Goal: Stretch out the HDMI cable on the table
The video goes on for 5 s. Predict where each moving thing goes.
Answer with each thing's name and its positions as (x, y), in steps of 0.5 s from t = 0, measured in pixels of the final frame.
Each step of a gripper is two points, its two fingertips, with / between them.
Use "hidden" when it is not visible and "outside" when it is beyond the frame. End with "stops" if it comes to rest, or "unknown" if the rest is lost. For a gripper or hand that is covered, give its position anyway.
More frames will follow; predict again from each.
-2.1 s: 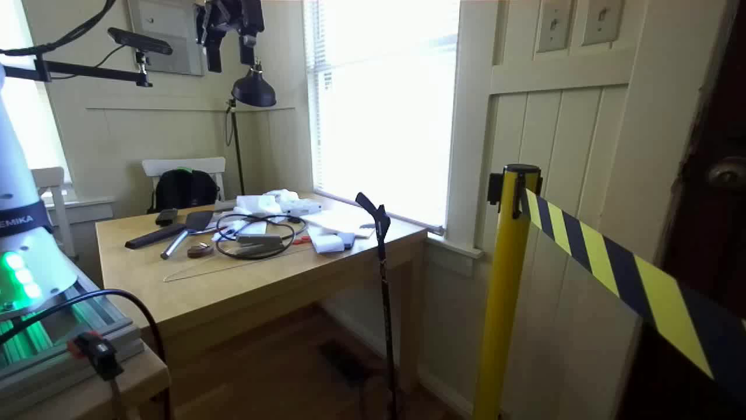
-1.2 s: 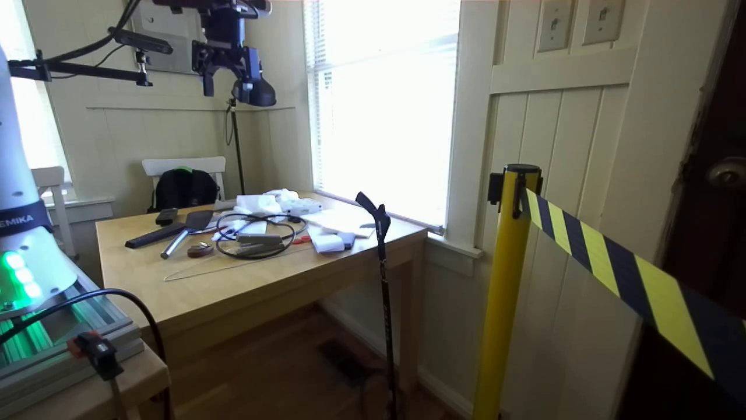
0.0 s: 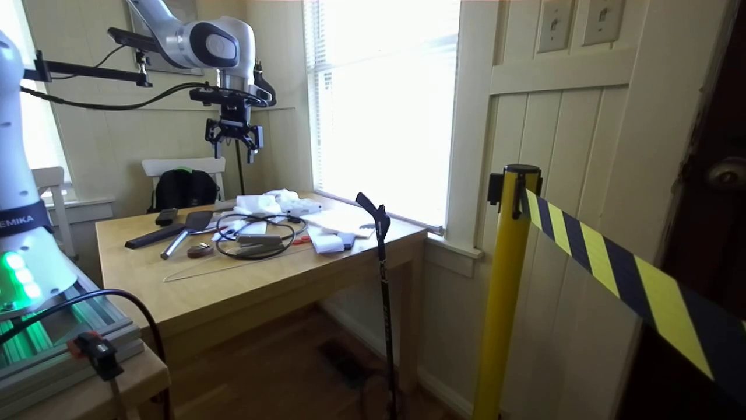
gripper: (250, 162)/(220, 158) (249, 170)/(220, 166) (250, 197)/(223, 193) (257, 209)/(231, 206) (256, 217)/(231, 214) (257, 230)/(232, 227) (254, 232)/(234, 229) (250, 233)/(241, 232) (253, 233)/(238, 231) (247, 225)/(231, 223) (244, 225)/(227, 224)

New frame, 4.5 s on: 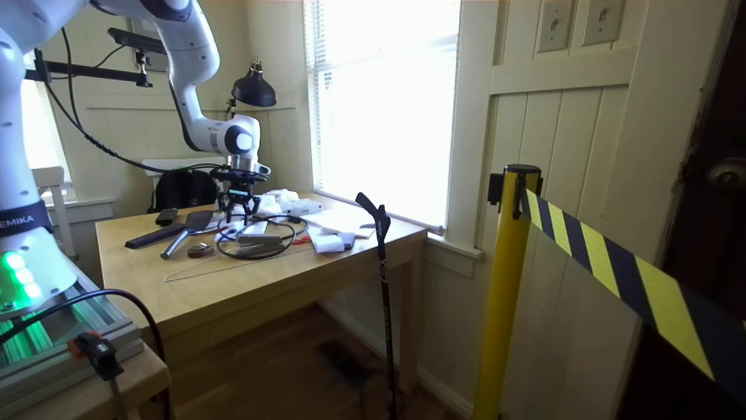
gripper: (246, 225)/(230, 223) (244, 226)/(228, 224) (245, 229)/(232, 228) (244, 232)/(232, 231) (243, 233)/(234, 232) (242, 231)/(237, 231) (242, 226)/(239, 226) (260, 194)/(256, 194) (285, 174)/(283, 174) (276, 177)/(268, 175) (261, 197)/(240, 195)

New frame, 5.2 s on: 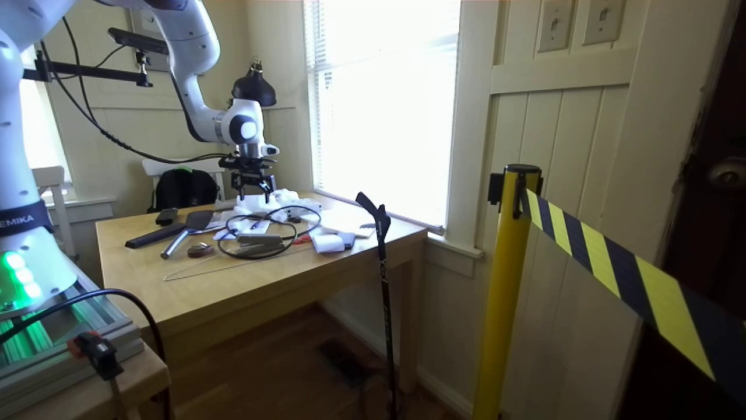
black HDMI cable: (268, 232) (268, 232) (268, 232) (268, 232) (275, 226) (286, 217) (294, 212) (294, 210) (303, 214) stops
gripper: (267, 202)/(244, 200) (268, 213)/(249, 211) (266, 220)/(254, 219) (263, 222)/(259, 221) (271, 207)/(269, 207) (307, 167)/(305, 166) (319, 155)/(318, 155) (320, 146)/(319, 145) (345, 146)/(344, 145) (352, 148)/(352, 146) (351, 142)/(350, 140)

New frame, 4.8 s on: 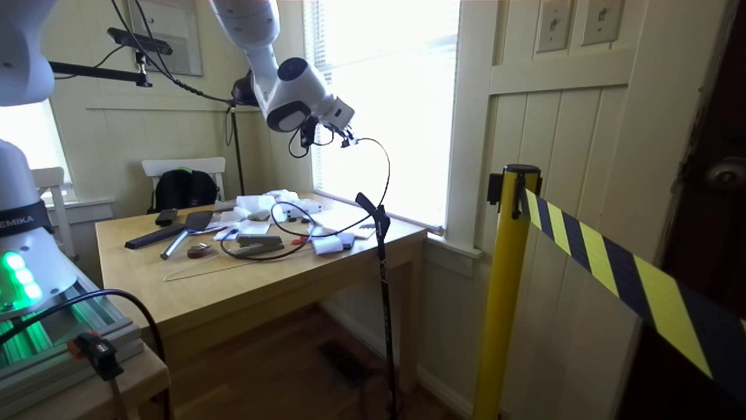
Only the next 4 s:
black HDMI cable: (309, 215) (300, 215) (290, 216) (289, 225) (291, 240) (289, 269) (285, 296) (294, 304) (297, 305)
gripper: (356, 143)/(355, 141) (328, 143)/(328, 141) (303, 155)/(302, 154) (306, 186)/(306, 184) (323, 219)/(323, 217) (324, 256)/(324, 255) (322, 262)/(324, 260) (331, 200)/(327, 206) (312, 173)/(302, 182)

